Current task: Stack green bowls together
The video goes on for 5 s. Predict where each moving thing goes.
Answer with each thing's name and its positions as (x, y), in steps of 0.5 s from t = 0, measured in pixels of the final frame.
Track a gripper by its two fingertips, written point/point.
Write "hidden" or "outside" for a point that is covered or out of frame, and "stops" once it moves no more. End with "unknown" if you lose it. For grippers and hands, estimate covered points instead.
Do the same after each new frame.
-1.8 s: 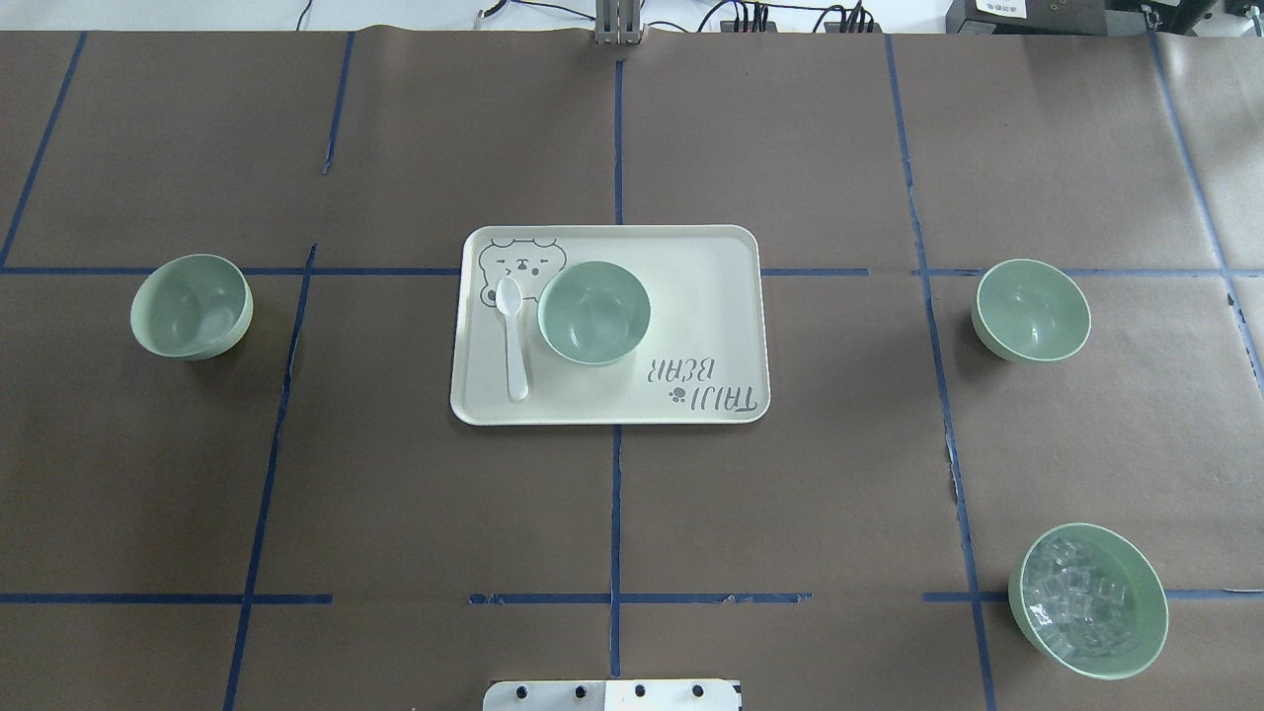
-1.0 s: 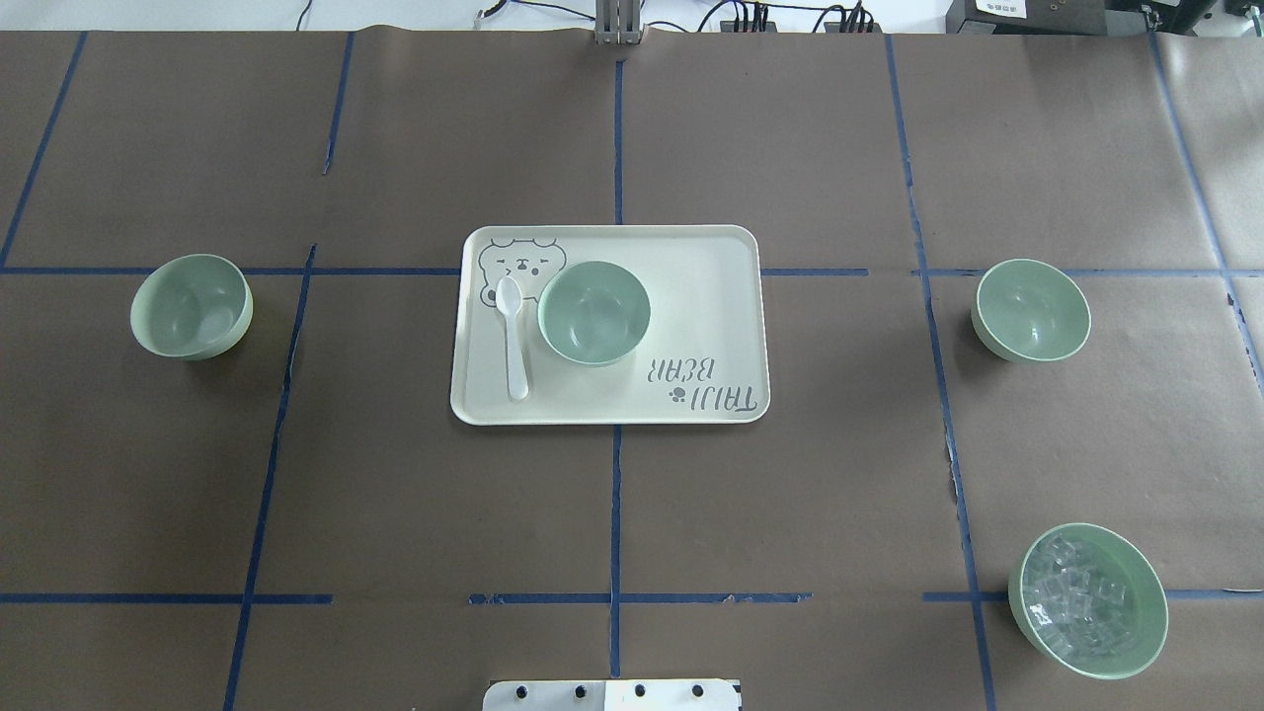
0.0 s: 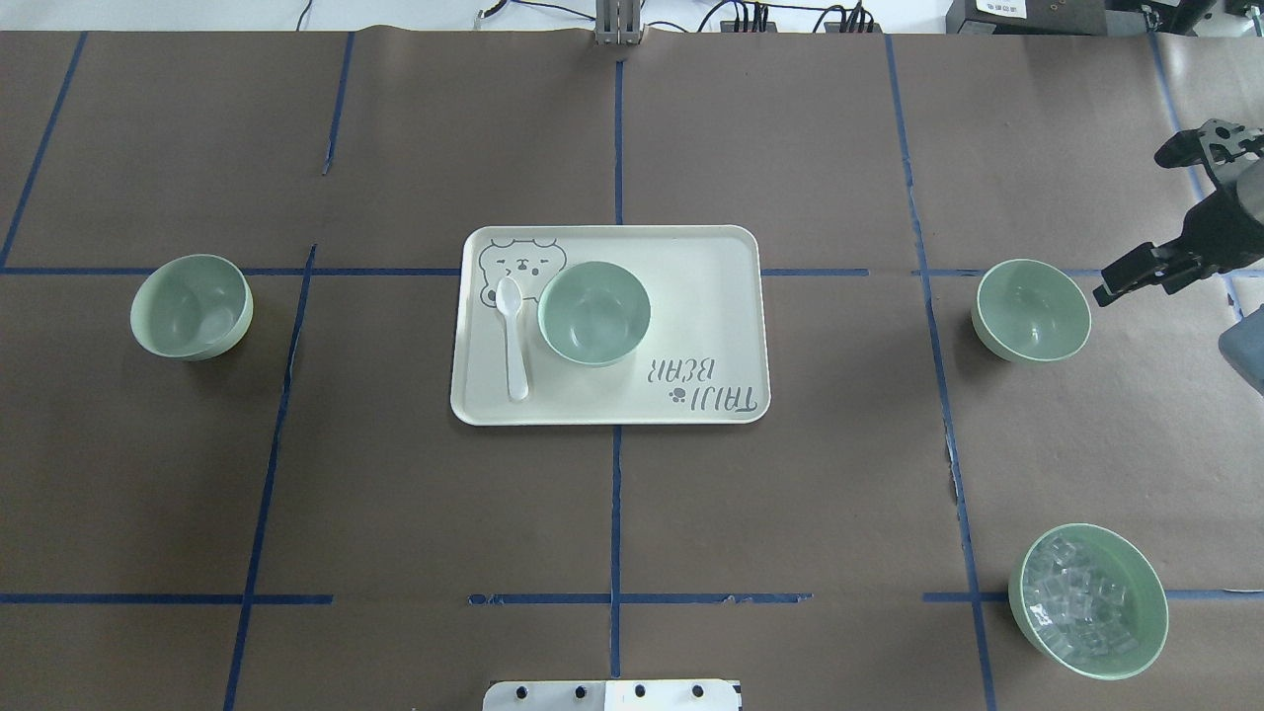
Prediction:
pale green bowl: (1031, 310) (1031, 310) (1031, 310) (993, 295) (908, 268) (762, 279) (616, 291) (587, 296) stops
robot's right gripper: (1097, 301)/(1160, 289) (1053, 313)/(1117, 310) (1050, 325)/(1107, 322) (1058, 317)/(1061, 317) (943, 279)/(946, 280) (737, 306)/(740, 307) (656, 317)/(660, 318) (642, 318)/(646, 320) stops

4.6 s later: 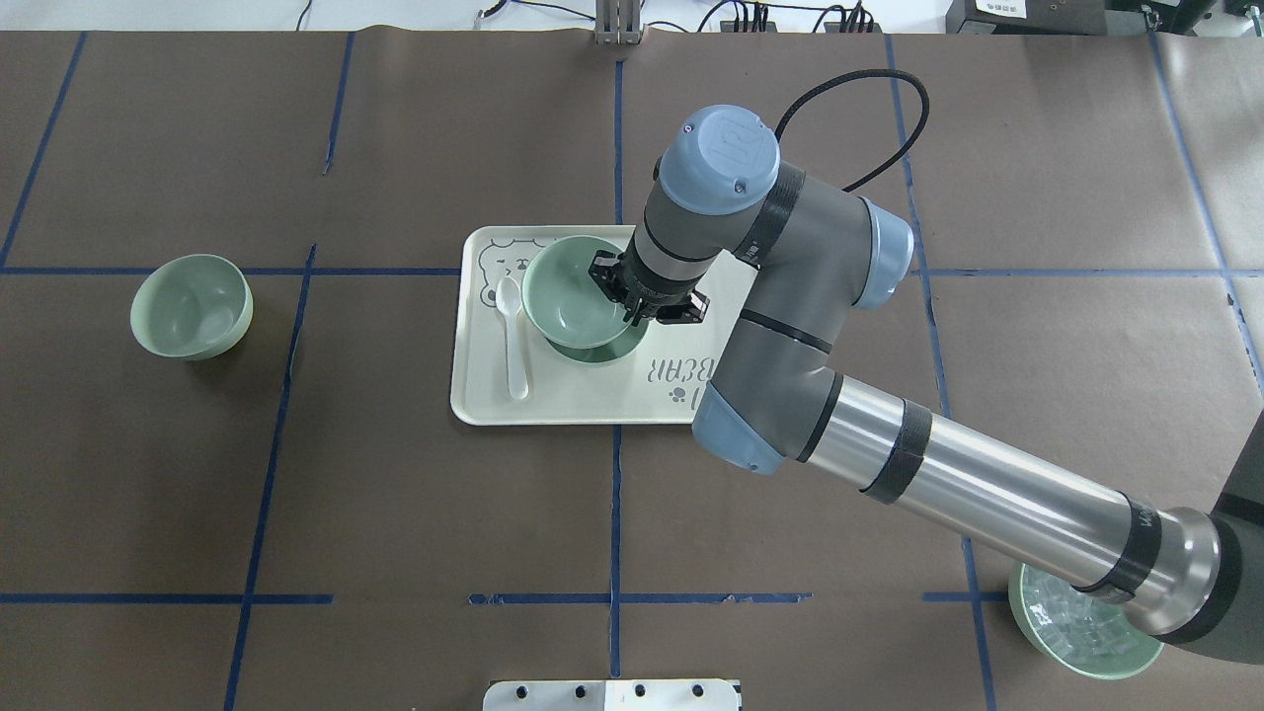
pale green bowl: (192, 306) (192, 306) (192, 306) (192, 306) (192, 306) (192, 306) (202, 302) (313, 280) (485, 257) (580, 275) (590, 287)
robot's left gripper: outside outside outside (16, 284)/(80, 294) (106, 303)/(164, 307) (138, 313)/(182, 318) (161, 315)/(164, 315) (219, 267)/(222, 267) (455, 290)/(459, 289) (533, 303)/(537, 301) (543, 320)/(547, 318)
robot's right gripper: (630, 316)/(634, 318) (635, 318)/(638, 320) (620, 304)/(663, 323) (671, 260)/(740, 295) (752, 267)/(823, 297) (759, 269)/(830, 299) (759, 269)/(830, 299) (776, 264)/(847, 295) (854, 265)/(926, 290) (871, 272)/(942, 296) (872, 273)/(944, 297)

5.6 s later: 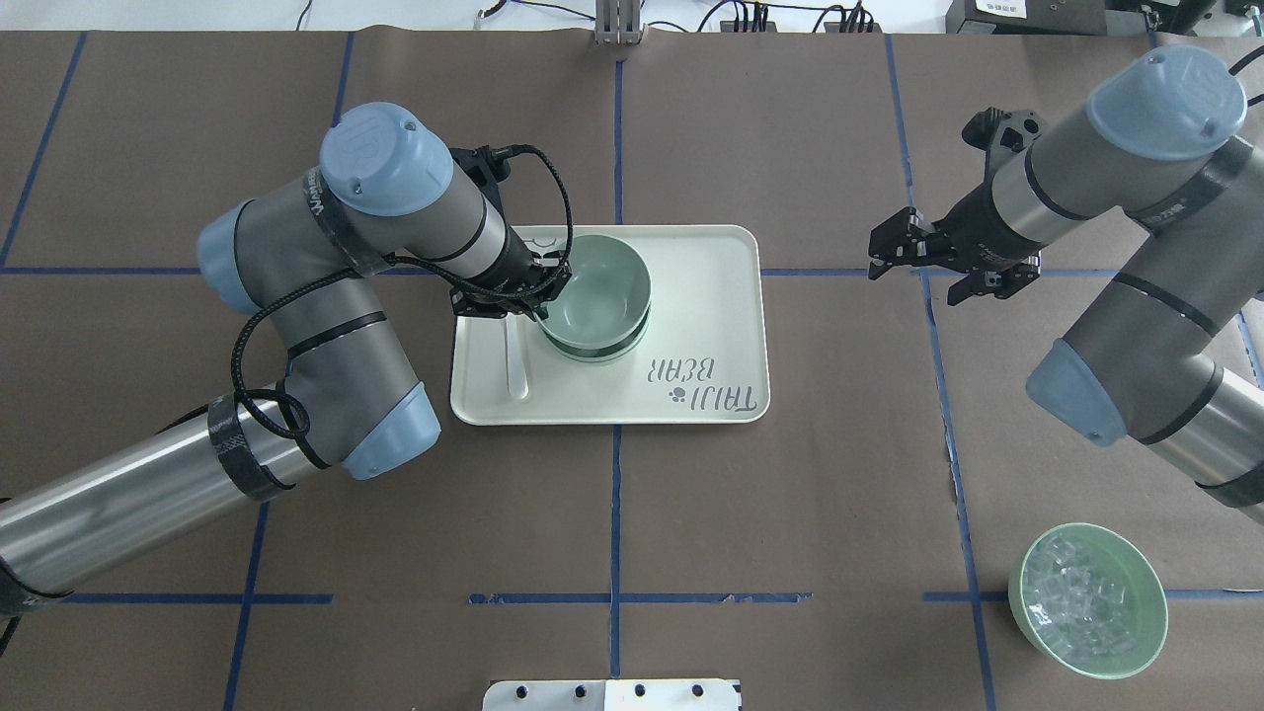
robot's left gripper: (543, 317)/(546, 315) (543, 314)/(546, 313) (514, 313)/(565, 297) (392, 267)/(466, 257) (121, 211)/(194, 231) outside outside outside outside outside outside
robot's right gripper: (873, 274)/(945, 297) (872, 273)/(944, 297) (872, 273)/(944, 297) (921, 253)/(994, 275) (1108, 238)/(1186, 241) outside outside outside outside outside outside

